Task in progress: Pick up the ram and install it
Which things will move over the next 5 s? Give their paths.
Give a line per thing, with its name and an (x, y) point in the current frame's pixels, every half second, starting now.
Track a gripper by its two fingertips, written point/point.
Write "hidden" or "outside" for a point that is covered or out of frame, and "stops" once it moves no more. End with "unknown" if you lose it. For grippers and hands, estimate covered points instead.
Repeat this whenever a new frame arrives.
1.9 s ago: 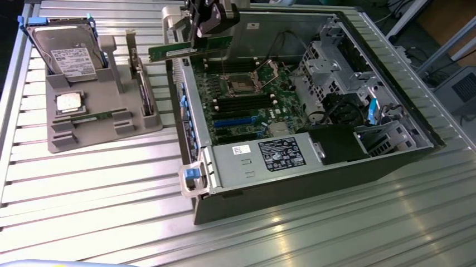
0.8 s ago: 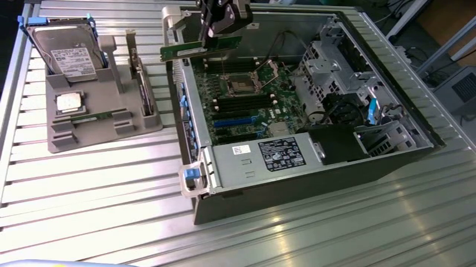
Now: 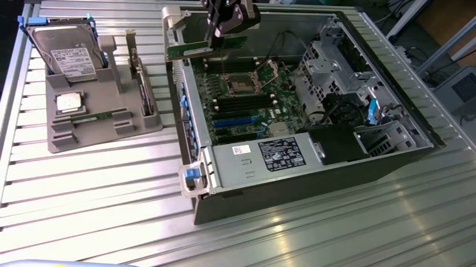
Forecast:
green RAM stick: (206, 48) (212, 48) (217, 48) (222, 47) (226, 47) (230, 47) (234, 47) (239, 47) (244, 47) (248, 47) (252, 47)
gripper: (211, 42)/(212, 43) (216, 42)/(217, 43) (220, 41)/(221, 43) (225, 41)/(226, 43) (230, 41)/(231, 43) (235, 41)/(236, 43) (239, 41)/(240, 43) (244, 41)/(245, 42) (248, 41)/(249, 42) (252, 40)/(253, 42) (257, 40)/(258, 42)

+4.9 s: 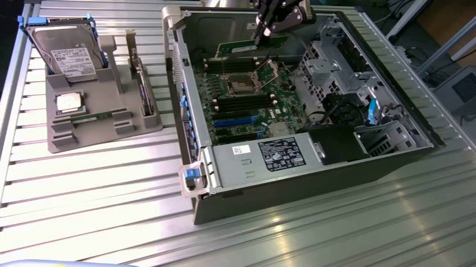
green RAM stick: (251, 47) (257, 46) (263, 46) (268, 46) (275, 45) (280, 45) (282, 44) (285, 43) (288, 43) (293, 43) (297, 43)
gripper: (256, 40)/(257, 42) (261, 40)/(262, 42) (267, 40)/(268, 42) (274, 40)/(275, 41) (280, 39)/(281, 41) (284, 39)/(285, 41) (283, 38)/(284, 39) (289, 38)/(290, 39) (296, 38)/(297, 39) (309, 37)/(310, 39) (313, 37)/(314, 39)

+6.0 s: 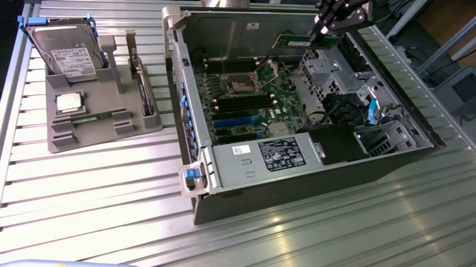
green RAM stick: (306, 42) (303, 44) (299, 45) (296, 46) (293, 47) (290, 50) (289, 51) (288, 52) (288, 54) stops
gripper: (312, 37)/(313, 39) (308, 38)/(308, 39) (304, 39)/(305, 40) (301, 41)/(301, 42) (299, 42)/(299, 44) (296, 44)/(297, 46) (295, 46)/(296, 48) (295, 47)/(295, 49) (294, 49)/(294, 51) stops

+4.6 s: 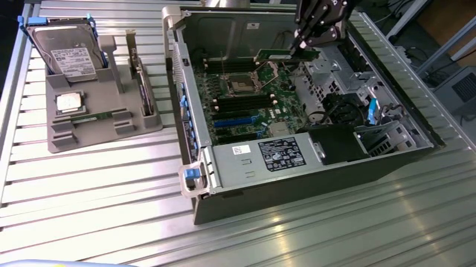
green RAM stick: (287, 56) (286, 57) (286, 58) (285, 60) (285, 61) (284, 62) (284, 64) (283, 65) stops
gripper: (293, 51)/(294, 52) (292, 53)/(293, 54) (291, 54)/(292, 56) (291, 55)/(292, 57) (290, 57)/(291, 58) (289, 58)/(290, 60) (289, 60)/(289, 61) (288, 61)/(289, 62) (288, 62)/(289, 64) stops

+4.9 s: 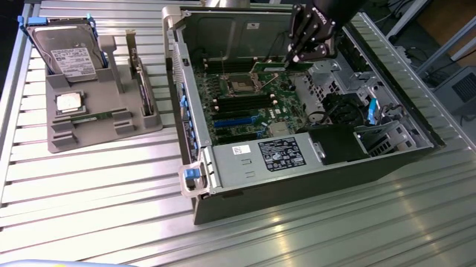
green RAM stick: (282, 67) (281, 68) (281, 69) (281, 70) (280, 71) (280, 72) (280, 73) stops
gripper: (287, 64)/(288, 66) (286, 65)/(287, 67) (286, 66)/(287, 67) (286, 67)/(286, 68) (285, 68)/(286, 70) (285, 69)/(285, 70) (284, 70)/(285, 71) (284, 70)/(285, 72) stops

